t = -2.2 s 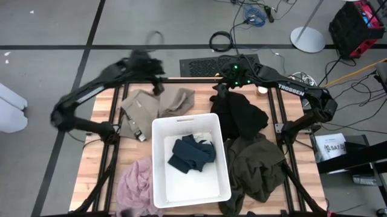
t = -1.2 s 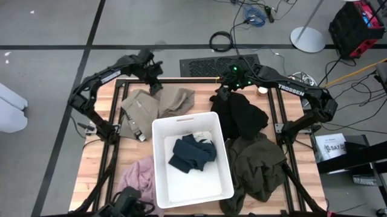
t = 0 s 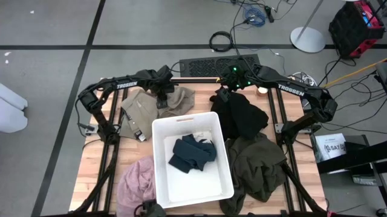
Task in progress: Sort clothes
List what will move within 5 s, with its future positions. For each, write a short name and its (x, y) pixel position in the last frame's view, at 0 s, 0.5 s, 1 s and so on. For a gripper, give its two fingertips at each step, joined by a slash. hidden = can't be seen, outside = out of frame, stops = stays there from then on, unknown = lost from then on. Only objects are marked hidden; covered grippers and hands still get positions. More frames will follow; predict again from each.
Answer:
white plastic bin: (192, 160) (192, 160) (192, 160) (192, 160) (192, 160) (192, 160) (192, 160) (192, 160) (191, 156) (189, 151) (191, 138)
black garment: (238, 116) (238, 116) (238, 116) (239, 116) (241, 117) (247, 121) stops
robot's left gripper: (165, 95)/(165, 99) (154, 83)/(154, 84) (144, 75)/(144, 75) (157, 84)/(157, 84) (158, 81)/(158, 81) (158, 81)/(158, 81) (165, 91)/(165, 91) (172, 106)/(172, 112) (172, 111)/(173, 120) (170, 112)/(170, 114) (170, 94)/(170, 95)
robot's right gripper: (216, 92)/(221, 85) (216, 92)/(221, 85) (217, 93)/(220, 89) (217, 99)/(217, 99) (231, 112)/(231, 112) (244, 112)/(244, 112) (243, 104)/(244, 104) (244, 102)/(249, 97) stops

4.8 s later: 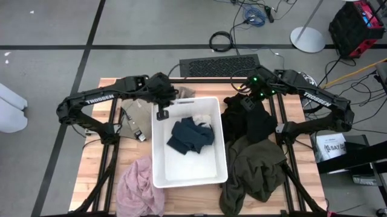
white plastic bin: (189, 142) (194, 132) (199, 119) (201, 105) stops
robot's left gripper: (173, 102)/(173, 102) (179, 91)/(179, 91) (194, 82)/(194, 82) (182, 72)/(182, 72) (187, 73)/(187, 74) (182, 66)/(183, 71) (169, 65)/(170, 73) (176, 103)/(176, 109) (188, 122)/(186, 130) (169, 149)/(169, 157) (160, 157)/(161, 165)
robot's right gripper: (243, 102)/(249, 96) (243, 102)/(249, 97) (243, 102)/(248, 96) (241, 101)/(246, 94) (241, 101)/(246, 94) (240, 100)/(245, 94) (241, 101)/(246, 94) (236, 109)/(240, 101) (228, 119)/(231, 111) (213, 153)/(212, 143) (195, 178)/(193, 167)

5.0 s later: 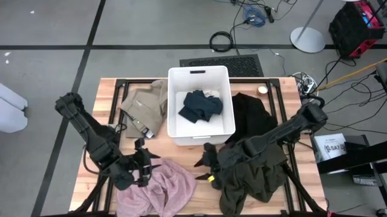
pink towel: (154, 186) (154, 186) (154, 186) (154, 186) (154, 187) (157, 186) (167, 183) (175, 180) stops
robot's left gripper: (160, 157)/(161, 165) (161, 157)/(162, 164) (165, 165)/(165, 173) (160, 165)/(160, 172) (162, 161)/(163, 169) (164, 161)/(164, 169) (169, 163)/(168, 170) (178, 173)/(176, 181) (198, 166)/(199, 173) (203, 164)/(205, 171) (199, 160)/(200, 165)
robot's right gripper: (195, 178)/(193, 167) (182, 186)/(179, 175) (170, 201)/(167, 190) (173, 188)/(171, 177) (171, 186)/(171, 186) (189, 168)/(189, 168) (222, 158)/(222, 158) stops

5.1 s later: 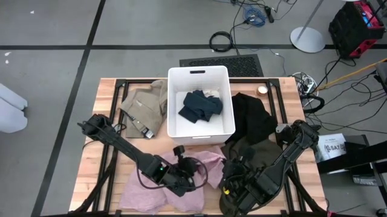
pink towel: (175, 180) (172, 179) (165, 167) (155, 148) (158, 156) (163, 163) stops
robot's left gripper: (199, 162)/(199, 164) (195, 163)/(195, 163) (170, 142)/(170, 142) (117, 97)/(117, 97) (140, 132)/(140, 133) (146, 151)/(145, 152) (140, 148)/(139, 149) (140, 147)/(139, 149) stops
robot's right gripper: (223, 160)/(223, 160) (219, 161)/(219, 161) (203, 148)/(203, 148) (207, 107)/(207, 107) (204, 153)/(204, 150) (198, 181)/(197, 171) (197, 178)/(198, 171) (213, 165)/(216, 159) (225, 164)/(226, 161) (216, 157)/(217, 152) (209, 163)/(211, 152)

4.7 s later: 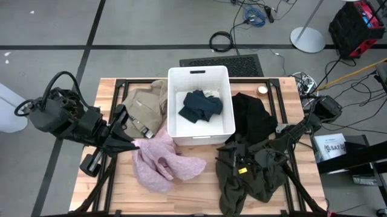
pink towel: (163, 163) (164, 162) (164, 161) (165, 161) (168, 162) (170, 162) (170, 165) (171, 167) (171, 171) stops
robot's left gripper: (140, 145)/(140, 146) (141, 144)/(140, 146) (146, 140)/(145, 141) (148, 138)/(148, 139) (145, 152)/(145, 153) (160, 182)/(160, 183) (174, 183)/(174, 185) (174, 185)/(168, 205) (160, 176)/(157, 195) (167, 170)/(167, 187) (192, 157)/(195, 173)
robot's right gripper: (215, 158)/(217, 150) (202, 164)/(204, 153) (194, 163)/(196, 157) (196, 161)/(196, 161) (199, 164)/(199, 164) (199, 162)/(199, 162) (199, 160)/(199, 160) (200, 159)/(200, 159) (202, 159)/(202, 159) (199, 159)/(199, 159) (198, 160)/(198, 160)

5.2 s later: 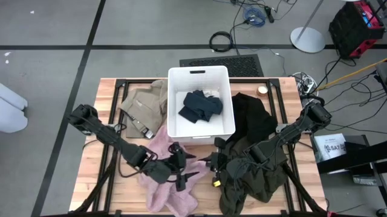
pink towel: (171, 174) (171, 174) (170, 175) (163, 178) (148, 182) (146, 182) (146, 182) (147, 184) (171, 181) (178, 158) (176, 173)
robot's left gripper: (196, 156)/(199, 172) (198, 162)/(199, 170) (198, 170)/(198, 171) (163, 184)/(162, 185) (136, 181)/(135, 181) (135, 182)/(135, 183) (136, 184)/(136, 185) (136, 189)/(135, 190) (126, 179)/(125, 180) (123, 132)/(123, 133) (82, 123)/(82, 124)
robot's right gripper: (198, 161)/(198, 161) (197, 163)/(197, 163) (198, 167)/(199, 158) (208, 174)/(208, 163) (185, 184)/(183, 174) (182, 184)/(179, 175) (177, 176)/(177, 172) (179, 173)/(179, 173) (201, 148)/(201, 148) (217, 99)/(217, 99) (227, 116)/(227, 116)

